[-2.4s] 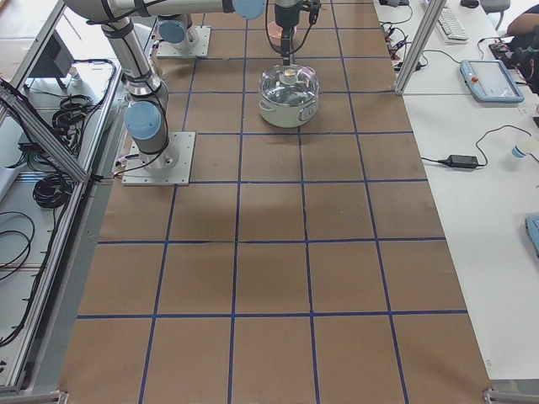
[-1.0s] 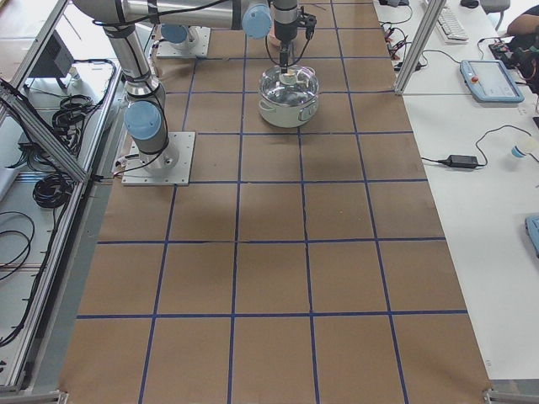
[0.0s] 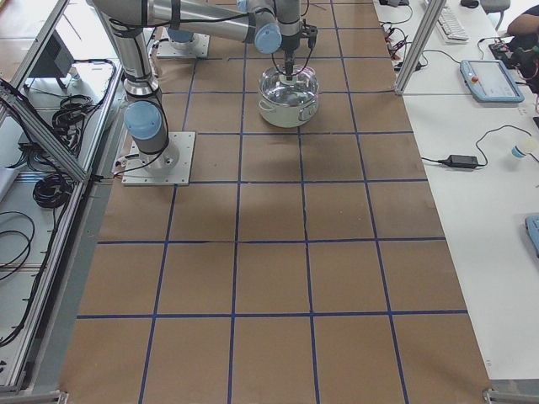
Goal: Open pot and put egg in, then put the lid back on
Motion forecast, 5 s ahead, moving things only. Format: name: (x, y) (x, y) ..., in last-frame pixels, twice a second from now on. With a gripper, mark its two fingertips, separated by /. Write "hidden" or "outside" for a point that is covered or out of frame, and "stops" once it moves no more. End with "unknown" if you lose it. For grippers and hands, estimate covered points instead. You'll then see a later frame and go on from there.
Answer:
glass pot lid: (289, 84) (289, 84) (289, 84) (292, 84) (299, 85) (306, 85) (312, 88) (315, 96) (315, 99) stops
robot's left gripper: (281, 22)/(285, 32) (279, 24)/(284, 34) (278, 29)/(281, 38) (280, 30)/(282, 40) (282, 32)/(282, 41) (283, 34)/(283, 43) (283, 35)/(283, 44) (283, 35)/(283, 44) (280, 37)/(280, 46) stops
robot's right gripper: (290, 67)/(289, 82) (291, 68)/(290, 83) (291, 70)/(290, 83) (291, 74)/(290, 82) (295, 70)/(294, 78) (306, 64)/(306, 73) (312, 74)/(311, 83) (315, 80)/(314, 89) (316, 85)/(315, 94) stops

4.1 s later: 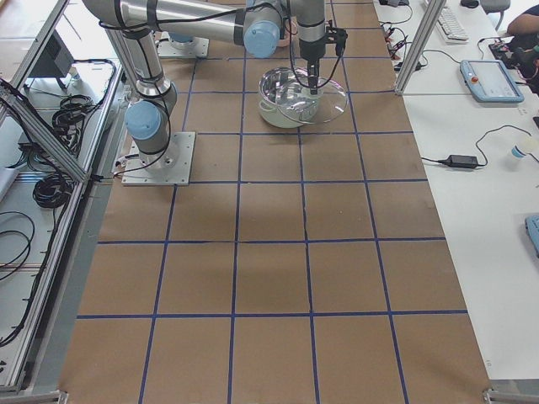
glass pot lid: (315, 100) (315, 100) (315, 100) (315, 100) (315, 100) (315, 100) (314, 101) (313, 104) (311, 108) stops
robot's left gripper: (280, 37)/(280, 46) (280, 38)/(281, 46) (280, 40)/(280, 47) (280, 41)/(280, 46) (282, 39)/(281, 44) (284, 30)/(284, 35) (291, 21)/(292, 25) (297, 29)/(299, 34) (300, 52)/(304, 56) (298, 70)/(303, 74) (298, 80)/(303, 85)
robot's right gripper: (315, 85)/(315, 94) (315, 85)/(314, 94) (315, 85)/(314, 94) (315, 85)/(314, 94) (315, 84)/(314, 93) (315, 83)/(314, 93) (315, 83)/(314, 93) (315, 85)/(314, 94) (311, 92)/(310, 101) stops

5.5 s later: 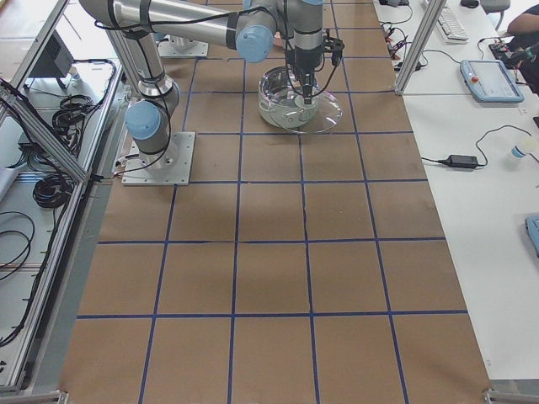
glass pot lid: (309, 110) (309, 110) (308, 107) (303, 95) (295, 81) (290, 73) (288, 73) (289, 75) (290, 78) stops
robot's left gripper: (301, 86)/(305, 91) (302, 86)/(307, 92) (305, 66)/(313, 74) (299, 20)/(305, 29) outside outside stops
robot's right gripper: (310, 95)/(308, 104) (310, 94)/(309, 104) (309, 93)/(308, 102) (303, 79)/(302, 89) (296, 61)/(292, 70) (293, 63)/(290, 72) (291, 63)/(288, 72) (292, 65)/(289, 74) (293, 67)/(291, 76) stops

